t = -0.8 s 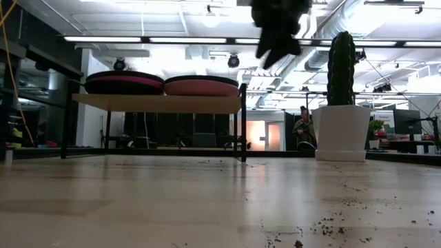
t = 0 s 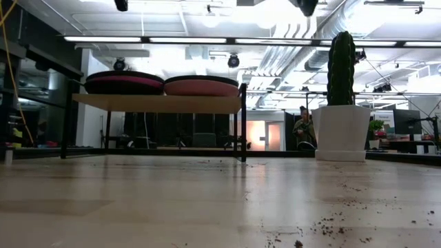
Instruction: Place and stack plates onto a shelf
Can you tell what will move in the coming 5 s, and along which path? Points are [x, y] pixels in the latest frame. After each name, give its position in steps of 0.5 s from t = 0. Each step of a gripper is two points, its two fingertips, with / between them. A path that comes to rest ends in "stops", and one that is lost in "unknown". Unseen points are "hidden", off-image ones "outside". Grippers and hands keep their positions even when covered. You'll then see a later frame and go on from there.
robot's left gripper: outside outside outside outside outside outside [112, 23]/[112, 23] [112, 33]/[112, 33] [112, 33]/[112, 33] [112, 39]/[112, 39] [113, 64]/[113, 64]
robot's right gripper: outside outside outside outside outside outside outside outside outside [347, 25]/[347, 25] [353, 53]/[353, 53]

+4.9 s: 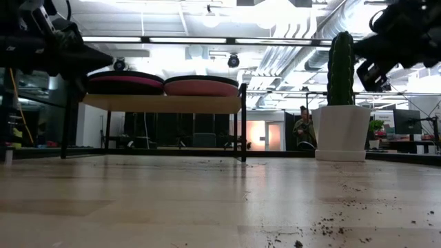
robot's left gripper: [112, 60]/[112, 60] [114, 88]/[114, 88] [114, 81]/[114, 81] [113, 56]/[113, 56] [113, 56]/[113, 56] [107, 50]/[107, 50] [93, 41]/[93, 41] stops
robot's right gripper: [351, 47]/[351, 47] [357, 61]/[357, 61] [366, 66]/[366, 66] [367, 77]/[367, 77] stops

